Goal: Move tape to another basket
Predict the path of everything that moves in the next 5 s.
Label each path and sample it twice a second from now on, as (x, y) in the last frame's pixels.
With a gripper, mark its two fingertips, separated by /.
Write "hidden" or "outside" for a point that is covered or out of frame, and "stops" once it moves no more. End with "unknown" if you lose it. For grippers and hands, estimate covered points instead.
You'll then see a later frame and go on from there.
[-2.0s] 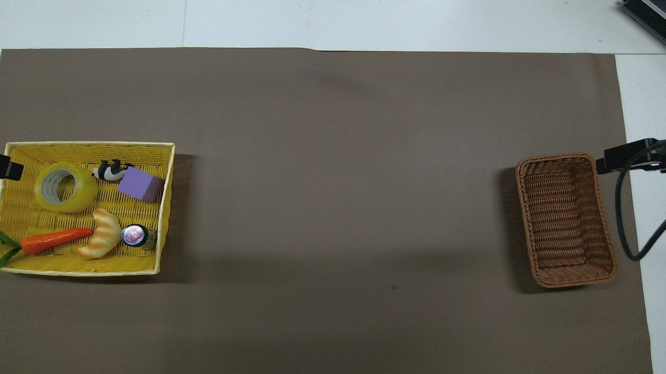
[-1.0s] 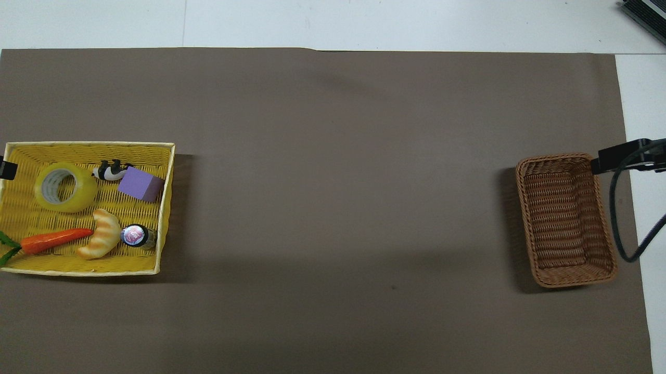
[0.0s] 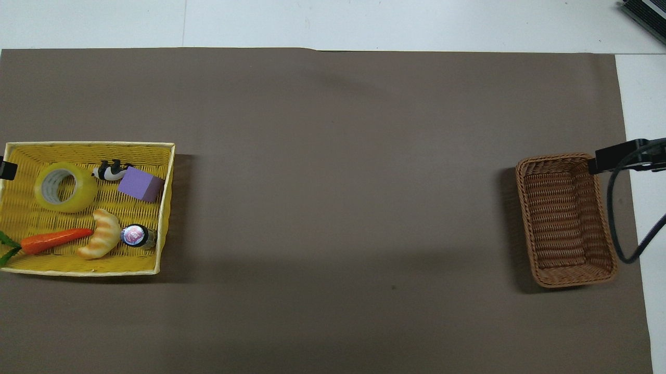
robot's left gripper: (8, 171)/outside (8, 171)/outside (8, 172)/outside (7, 172)/outside (7, 172)/outside (9, 159)/outside (1, 167)/outside (22, 181)/outside (35, 187)/outside (49, 185)/(11, 176) (50, 187)/(35, 184)
robot's right gripper: (655, 163)/(595, 166) (651, 163)/(592, 166) (642, 163)/(585, 166) (632, 163)/(577, 165) (612, 165)/(562, 166) (587, 176)/(541, 177) (535, 175)/(493, 176) (464, 177)/(426, 178) (423, 175)/(389, 173) (418, 178)/(385, 179) (403, 189)/(370, 189)

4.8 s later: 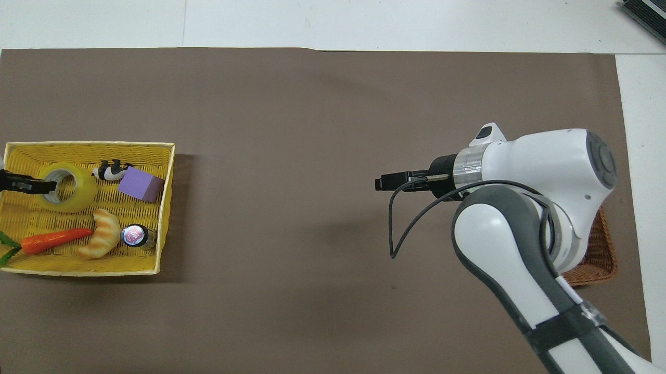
yellow tape roll: (66, 188) (69, 191) (67, 180) (107, 179) (185, 194) (254, 205) (298, 206) (318, 205) (323, 204) stops
robot's left gripper: (51, 185)/(23, 179) (50, 189)/(40, 187) (43, 177)/(35, 175) (74, 172)/(65, 171) (165, 188)/(155, 188) (247, 205)/(237, 206) (278, 211)/(268, 213) (299, 206)/(290, 208) (305, 206)/(295, 208) (313, 194)/(283, 202) (266, 186)/(222, 197)
robot's right gripper: (412, 184)/(379, 185) (399, 193)/(366, 193) (395, 193)/(362, 194) (395, 192)/(362, 193) (381, 191)/(348, 191) (367, 187)/(336, 187) (351, 196)/(319, 199) (350, 197)/(319, 200) (335, 196)/(328, 196) stops

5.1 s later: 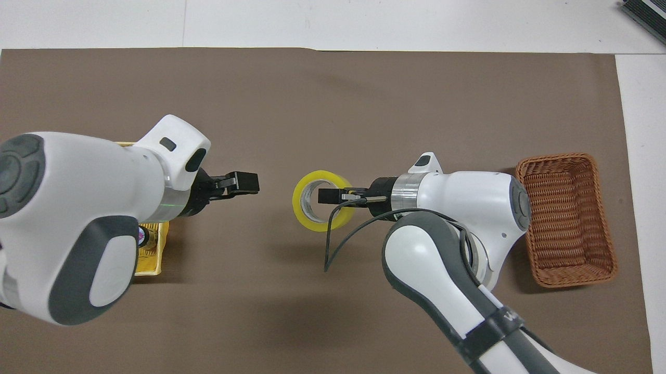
yellow tape roll: (324, 202) (351, 202) (393, 211) (444, 217) (499, 217) (560, 222) (602, 231) (606, 238) (592, 236) (581, 233) (581, 244)
robot's left gripper: (250, 187)/(206, 197) (168, 181)/(120, 181) (59, 160)/outside (24, 173)/outside (14, 169)/outside outside stops
robot's right gripper: (333, 197)/(333, 197) (352, 196)/(352, 196) (397, 212)/(397, 212) (456, 219)/(456, 219) (510, 217)/(510, 217) (579, 227)/(579, 227) (617, 235)/(617, 235) (619, 241)/(619, 241) (601, 238)/(596, 237) (615, 236)/(581, 231) (618, 233)/(579, 227)

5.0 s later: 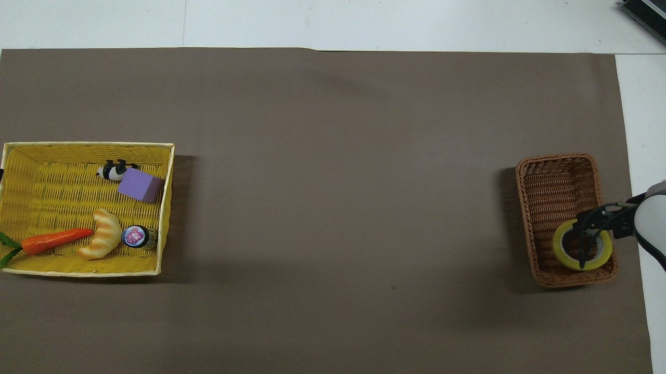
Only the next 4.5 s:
robot's right gripper: (618, 233)/(579, 227) (620, 220)/(579, 216) (612, 179)/(566, 179) (605, 147)/(554, 147) (617, 159)/(559, 160) (636, 180)/(575, 181) (637, 183)/(577, 183) (637, 182)/(577, 183) (638, 178)/(579, 178) unknown

